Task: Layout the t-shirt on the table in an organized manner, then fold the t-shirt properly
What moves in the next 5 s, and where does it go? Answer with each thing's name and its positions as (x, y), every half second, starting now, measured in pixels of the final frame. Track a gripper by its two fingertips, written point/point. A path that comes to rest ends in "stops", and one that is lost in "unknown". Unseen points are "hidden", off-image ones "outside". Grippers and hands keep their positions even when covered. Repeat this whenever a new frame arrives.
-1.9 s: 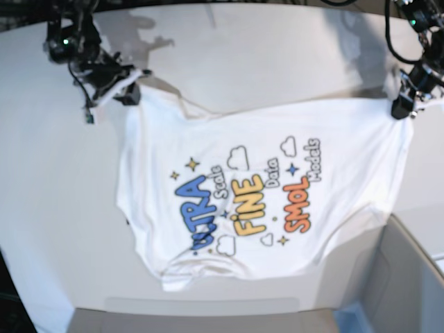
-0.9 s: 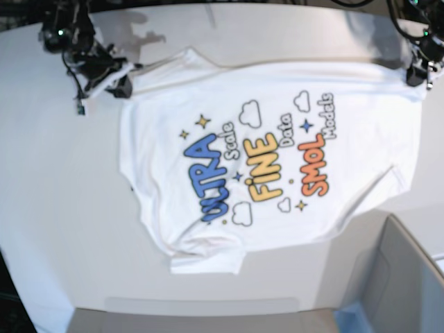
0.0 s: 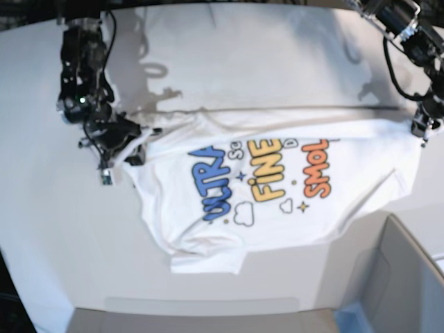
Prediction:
robot's left gripper: (413, 137)/(413, 138) (404, 148)/(404, 149) (397, 158)/(397, 159) (405, 160)/(402, 168) (404, 175)/(399, 185) (413, 189)/(409, 199) (414, 152)/(408, 160) (408, 149)/(401, 157) (408, 148)/(401, 156) (413, 133)/(411, 142) (410, 124)/(407, 134)
robot's right gripper: (136, 163)/(135, 163) (132, 177)/(131, 177) (142, 181)/(141, 181) (142, 183)/(141, 183) (142, 193)/(137, 193) (128, 222)/(115, 221) (162, 159)/(149, 160) (127, 151)/(119, 145) (124, 145)/(119, 138) (134, 148)/(128, 141) (134, 148)/(128, 141)

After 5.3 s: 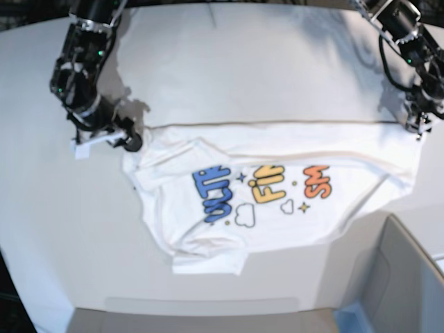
white printed t-shirt: (262, 186) (260, 186) (258, 186) (254, 165) (252, 155) (252, 155) (252, 155) (242, 147) (226, 136) (224, 127) (224, 126)
robot's left gripper: (410, 125)/(407, 137) (402, 142)/(399, 153) (399, 149)/(399, 151) (396, 114)/(395, 116) (391, 95)/(390, 96) (391, 99)/(390, 101) (391, 100)/(390, 101) (391, 100)/(390, 101) (374, 104)/(373, 106) (377, 88)/(375, 90) (378, 89)/(372, 94)
robot's right gripper: (134, 148)/(128, 141) (145, 146)/(138, 141) (131, 159)/(131, 158) (94, 108)/(94, 108) (100, 79)/(100, 79) (125, 97)/(117, 92) (114, 108)/(108, 98) (128, 114)/(126, 113) (100, 80)/(99, 79) (96, 75)/(95, 74) (94, 76)/(90, 72)

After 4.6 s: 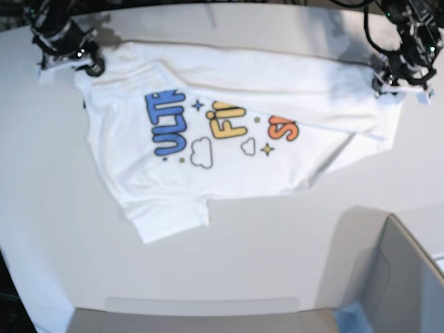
white printed t-shirt: (225, 126) (223, 126) (235, 123) (239, 122) (254, 117) (251, 119) (241, 123) (237, 125) stops
robot's left gripper: (377, 86)/(372, 91) (379, 89)/(373, 94) (406, 87)/(404, 89) (412, 85)/(411, 87) (407, 79)/(406, 81) (407, 82)/(406, 85) (409, 85)/(408, 88) (432, 86)/(430, 88) (428, 73)/(427, 75) (367, 123)/(359, 123) (359, 123)/(350, 122)
robot's right gripper: (96, 74)/(96, 73) (95, 78)/(89, 72) (87, 84)/(81, 77) (72, 83)/(66, 76) (87, 91)/(80, 85) (181, 88)/(171, 89) (148, 98)/(139, 96) (138, 97)/(129, 94) stops

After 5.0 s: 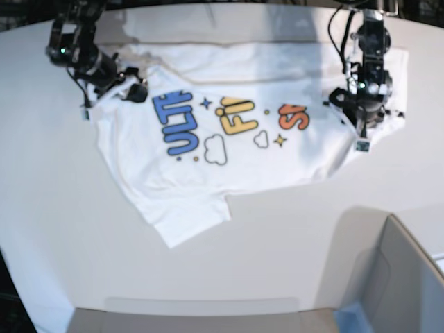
robot's left gripper: (359, 123)/(350, 122) (352, 123)/(341, 121) (354, 124)/(341, 123) (351, 129)/(331, 125) (365, 127)/(347, 124) (382, 135)/(365, 133) (382, 146)/(381, 145) (398, 141)/(397, 140) (388, 131)/(387, 130) (380, 128)/(379, 128) (375, 127)/(374, 126)
robot's right gripper: (137, 96)/(128, 93) (138, 97)/(129, 94) (138, 98)/(129, 94) (138, 98)/(129, 95) (139, 98)/(129, 95) (139, 98)/(129, 95) (139, 98)/(130, 95) (140, 98)/(130, 95) (141, 99)/(131, 96) (126, 171)/(114, 170) (134, 215)/(123, 214)

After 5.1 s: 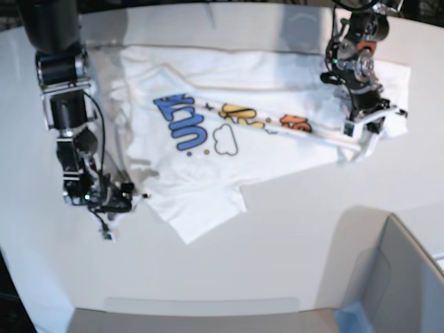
robot's left gripper: (375, 127)/(374, 126) (373, 126)/(372, 126) (373, 126)/(372, 126) (373, 126)/(372, 126) (373, 127)/(372, 126) (373, 127)/(372, 127) (372, 127)/(371, 126) (377, 153)/(375, 153) (382, 154)/(381, 154) (386, 160)/(385, 159) (380, 158)/(379, 158)
robot's right gripper: (132, 206)/(121, 205) (145, 186)/(145, 186) (121, 165)/(121, 165) (104, 154)/(103, 154) (119, 208)/(102, 203) (141, 208)/(124, 206) (138, 204)/(138, 204) (151, 201)/(151, 201) (144, 201)/(144, 201) (124, 222)/(122, 222) (142, 221)/(127, 217)

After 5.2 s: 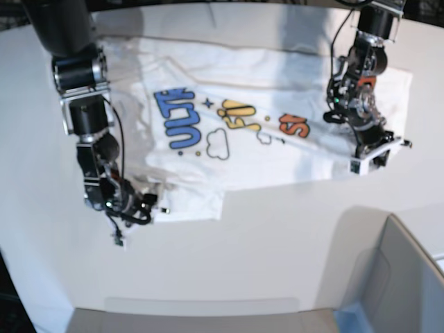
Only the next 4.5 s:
white printed t-shirt: (239, 121) (239, 121) (239, 121) (241, 119) (243, 114) (245, 107) (246, 101) (244, 96) (242, 91) (240, 87)
robot's left gripper: (380, 159)/(379, 158) (381, 159)/(379, 158) (381, 160)/(380, 160) (381, 160)/(380, 160) (390, 159)/(389, 159) (374, 144)/(373, 144) (383, 139)/(382, 139) (380, 127)/(379, 127) (379, 111)/(377, 111) (377, 102)/(376, 101)
robot's right gripper: (147, 213)/(132, 209) (155, 209)/(154, 209) (150, 214)/(150, 214) (160, 198)/(159, 198) (140, 171)/(140, 171) (135, 145)/(135, 145) (135, 129)/(135, 129) (113, 124)/(112, 123) (104, 101)/(104, 101) (99, 82)/(98, 82)

